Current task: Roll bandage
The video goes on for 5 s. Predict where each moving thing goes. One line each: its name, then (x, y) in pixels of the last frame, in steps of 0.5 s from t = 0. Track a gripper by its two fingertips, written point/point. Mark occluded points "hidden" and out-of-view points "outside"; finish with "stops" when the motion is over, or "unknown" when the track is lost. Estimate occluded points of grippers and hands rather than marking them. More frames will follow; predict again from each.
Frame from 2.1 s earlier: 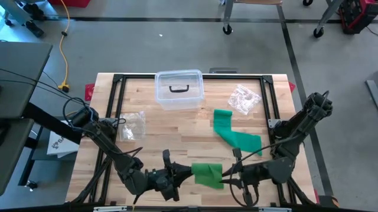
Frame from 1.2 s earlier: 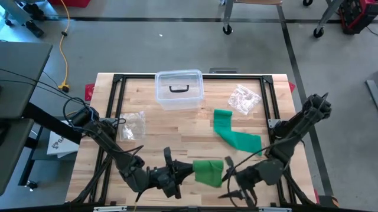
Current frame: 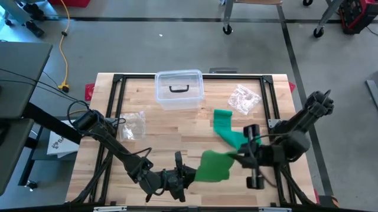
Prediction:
light green bandage: (214, 166) (230, 174) (224, 180) (216, 168) (213, 173) (209, 164) (209, 163) (209, 171) (213, 178) stops
robot's left gripper: (204, 174)/(204, 174) (206, 167)/(206, 167) (209, 165)/(209, 165) (209, 151)/(209, 151) (201, 148)/(201, 148) (198, 154)/(198, 154) (197, 163)/(197, 163) (198, 168)/(198, 168) (200, 169)/(200, 170) stops
robot's right gripper: (231, 153)/(231, 153) (253, 181)/(253, 181) (240, 186)/(240, 186) (226, 196)/(226, 196) (221, 204)/(221, 204) (218, 192)/(215, 182) (232, 191)/(227, 179) (220, 189)/(216, 178) (217, 191)/(216, 190) outside (215, 206)/(215, 205)

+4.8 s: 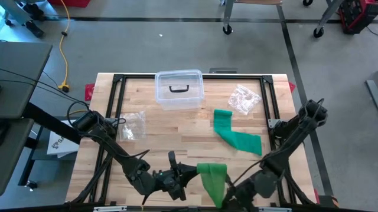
light green bandage: (214, 180) (213, 180) (211, 177) (210, 173) (210, 177) (210, 178) (209, 178) (209, 180) (208, 177) (206, 172) (205, 166)
robot's left gripper: (202, 169)/(202, 169) (201, 169)/(201, 170) (201, 169)/(201, 169) (201, 170)/(201, 170) (202, 173)/(202, 174) (201, 174)/(201, 174) (201, 174)/(201, 174) (201, 173)/(202, 175) (201, 173)/(201, 174) (198, 169)/(198, 169) (194, 160)/(194, 160)
robot's right gripper: (218, 210)/(218, 210) outside/(220, 210) (221, 206)/(217, 201) (238, 174)/(237, 166) (231, 179)/(232, 171) (230, 188)/(230, 180) (223, 185)/(223, 176) (222, 184)/(222, 183) (220, 182)/(219, 173) (220, 183)/(219, 170) (222, 168)/(223, 158)

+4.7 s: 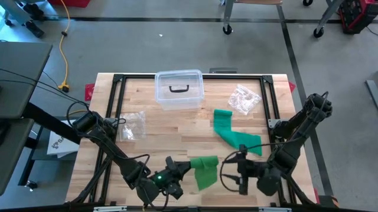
light green bandage: (206, 170) (204, 164) (206, 163) (206, 166) (206, 169) (208, 171) (213, 169) (216, 161) (220, 154) (223, 147) (228, 151)
robot's left gripper: (195, 163)/(195, 163) (194, 158)/(194, 158) (196, 161)/(196, 161) (196, 161)/(196, 161) (196, 160)/(196, 160) (197, 159)/(197, 160) (204, 160)/(204, 160) (208, 176)/(208, 176) (209, 189)/(209, 189) (214, 183)/(214, 183) (215, 168)/(215, 168)
robot's right gripper: (221, 174)/(222, 163) (224, 159)/(227, 149) (211, 172)/(211, 162) (208, 184)/(204, 175) (206, 182)/(206, 180) (211, 195)/(211, 195) (210, 180)/(210, 180) (216, 130)/(216, 130) (216, 92)/(216, 92) (210, 91)/(210, 91) (230, 141)/(230, 141)

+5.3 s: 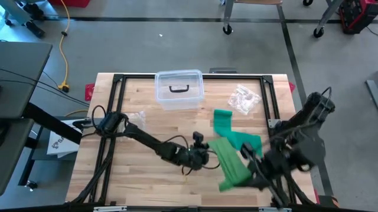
light green bandage: (230, 164) (227, 160) (219, 157) (224, 149) (231, 141) (234, 134) (219, 131) (205, 128) (193, 129) (195, 149) (219, 137)
robot's left gripper: (209, 144)/(209, 144) (196, 121)/(196, 121) (186, 110)/(186, 110) (193, 132)/(193, 132) (205, 174)/(205, 174) (209, 163)/(209, 163) (195, 130)/(195, 130) (176, 105)/(176, 105) (178, 118)/(178, 118) (179, 140)/(179, 140) (190, 155)/(190, 155)
robot's right gripper: (238, 188)/(238, 188) outside outside (264, 158)/(264, 158) (272, 77)/(272, 77) (256, 116)/(256, 116) (247, 203)/(247, 203) (224, 195)/(224, 195) (208, 161)/(208, 161) (206, 168)/(206, 168) (251, 124)/(251, 124)

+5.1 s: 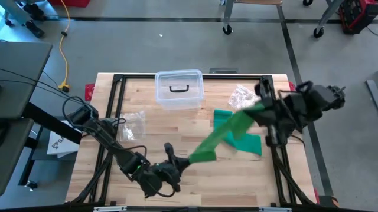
light green bandage: (224, 132) (219, 144) (205, 163) (197, 174) (207, 161) (217, 147) (223, 141) (217, 142) (200, 141) (187, 131) (195, 146)
robot's left gripper: (194, 160)/(194, 160) (193, 197)/(193, 197) (168, 207)/(168, 207) (162, 200)/(162, 200) outside (188, 205)/(188, 205) (197, 177)/(197, 177) (181, 143)/(181, 143) (166, 125)/(166, 125) (167, 126)/(167, 126) (187, 167)/(187, 167)
robot's right gripper: (245, 110)/(245, 110) (226, 84)/(226, 84) (220, 116)/(220, 116) (220, 140)/(220, 140) (214, 114)/(214, 114) (232, 79)/(232, 79) (235, 106)/(235, 106) (237, 149)/(237, 149) (228, 171)/(228, 171) (211, 157)/(211, 157) (200, 135)/(200, 135)

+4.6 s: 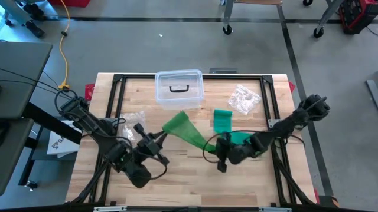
light green bandage: (187, 131) (198, 150) (200, 157) (198, 171) (198, 172) (195, 169) (195, 168) (194, 167) (197, 164) (214, 167) (220, 167)
robot's left gripper: (169, 129)/(169, 129) (188, 174)/(188, 174) (188, 173)/(188, 173) (188, 172)/(188, 172) (187, 170)/(187, 170) (187, 169)/(187, 169) (187, 168)/(187, 168) (189, 170)/(189, 171) (178, 159)/(179, 164) (179, 164)/(181, 172) (191, 162)/(192, 168)
robot's right gripper: (208, 152)/(208, 152) (199, 133)/(199, 133) (203, 147)/(203, 143) (216, 172)/(214, 160) (221, 183)/(219, 169) (210, 177)/(208, 162) (207, 174)/(204, 160) (203, 163)/(202, 155) (210, 162)/(210, 162) (216, 159)/(216, 159) (215, 150)/(215, 150)

